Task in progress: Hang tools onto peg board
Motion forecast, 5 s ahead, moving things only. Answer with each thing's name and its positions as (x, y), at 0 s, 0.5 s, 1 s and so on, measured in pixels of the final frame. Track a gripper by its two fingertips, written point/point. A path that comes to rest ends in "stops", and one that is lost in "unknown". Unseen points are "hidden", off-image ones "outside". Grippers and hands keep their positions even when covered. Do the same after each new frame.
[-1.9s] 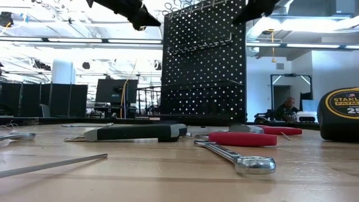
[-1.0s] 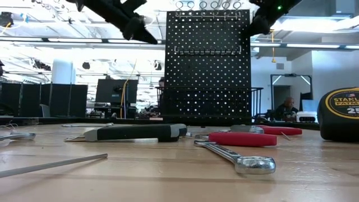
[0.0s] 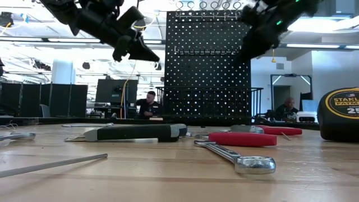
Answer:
black pegboard with basket: (208, 67) (208, 67) (208, 67) (209, 66) (201, 67) (196, 67) stops
robot's left gripper: (158, 61)/(158, 61) (158, 73)/(158, 73) (157, 73)/(157, 74) (157, 73)/(157, 73) (157, 73)/(157, 74) (157, 73)/(157, 73) (155, 76)/(155, 76) (151, 77)/(151, 77) (137, 82)/(137, 82) (98, 82)/(98, 82) (102, 102)/(105, 103)
robot's right gripper: (230, 69)/(229, 68) (214, 98)/(214, 96) (207, 78)/(207, 78) (211, 100)/(210, 100) (200, 105)/(200, 105) (196, 100)/(196, 100) (194, 80)/(193, 79) (214, 52)/(212, 53) (232, 71)/(230, 72) (218, 90)/(216, 90) (211, 84)/(210, 84)

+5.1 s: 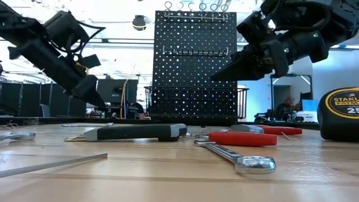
red T-handle hex key: (259, 128) (259, 128) (259, 128) (259, 128) (257, 126) (251, 114) (236, 58) (226, 7) (226, 1) stops
robot's right gripper: (210, 83)/(209, 83) (239, 81)/(238, 80) (269, 104)/(267, 108) (253, 130)/(260, 129) (256, 140)/(259, 138) (253, 123)/(255, 122) (236, 64)/(237, 63) (228, 2)/outside outside outside outside

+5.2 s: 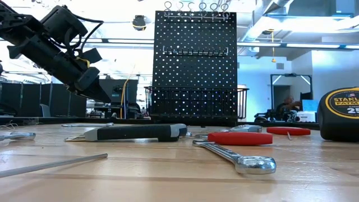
red T-handle hex key: (224, 1) (224, 1) (224, 2) (224, 4) (224, 9) stops
red T-handle hex key: (288, 132) (288, 132) (288, 132) (288, 132) (288, 132) (288, 132) (288, 132) (288, 132) (288, 132) (276, 115) (261, 95)
robot's right gripper: outside outside outside (228, 4)/outside (230, 9)/(229, 1) outside (270, 6)/(260, 13) (264, 93)/(260, 96) (277, 138)/(274, 133) (282, 148)/(281, 145) (253, 103)/(252, 102)

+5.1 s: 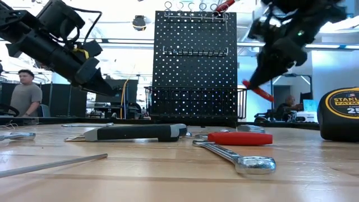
red T-handle hex key: (258, 91) (238, 30) (220, 6) (213, 6) (212, 11) (209, 21) (195, 52) (184, 77) (183, 78) (181, 80) (190, 91)
robot's left gripper: (112, 93)/(115, 94) (138, 56)/(138, 54) (190, 48)/(190, 48) (213, 42)/(214, 38) (216, 30)/(217, 24) (216, 32)/(217, 29) (200, 65)/(202, 65) (175, 82)/(176, 84) (174, 83)/(176, 84) (174, 83)/(176, 84) (172, 84)/(173, 86)
robot's right gripper: (246, 92)/(245, 92) (232, 16)/(228, 19) outside outside (207, 5)/(203, 9) (206, 13)/(202, 16) (205, 57)/(201, 59) (206, 65)/(199, 56) (182, 75)/(177, 61) (184, 81)/(181, 75) (189, 87)/(187, 82)

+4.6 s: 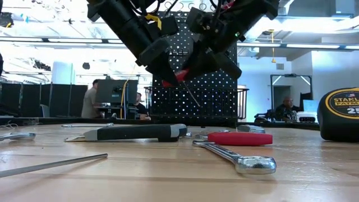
red T-handle hex key: (181, 81) (192, 94) (210, 68) hidden hidden hidden hidden hidden (216, 4) (213, 7) (213, 8)
robot's left gripper: (174, 83)/(176, 84) (168, 87)/(169, 90) (143, 96)/(145, 101) (147, 103)/(150, 108) stops
robot's right gripper: (185, 83)/(182, 77) (195, 93)/(193, 88) (214, 65)/(214, 59) outside outside outside outside (218, 2)/outside (217, 5)/outside (216, 3)/outside (198, 2)/outside

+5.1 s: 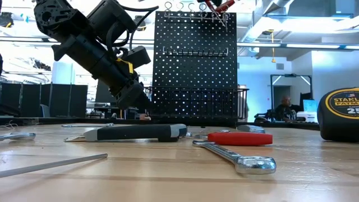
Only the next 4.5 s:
red T-handle hex key: (240, 138) (240, 138) (240, 138) (240, 138) (240, 138) (223, 138) (221, 110) (240, 106) (244, 60) (231, 29)
chrome combination wrench: (236, 157) (236, 157) (236, 157) (236, 157) (236, 157) (229, 157) stops
robot's left gripper: (150, 103)/(152, 107) (150, 104)/(152, 108) (134, 96)/(136, 101) (117, 88)/(117, 92) (133, 68)/(132, 72) (146, 51)/(147, 52) (168, 66)/(168, 69) (202, 96)/(196, 107) (215, 87)/(204, 102) (221, 73)/(218, 77)
robot's right gripper: (199, 3)/outside outside outside (234, 52)/(229, 55) (246, 122)/(230, 125) (236, 173)/(232, 168) (229, 106)/(227, 107) (249, 118)/(240, 119) (272, 6)/(252, 26) (231, 15)/(225, 24)

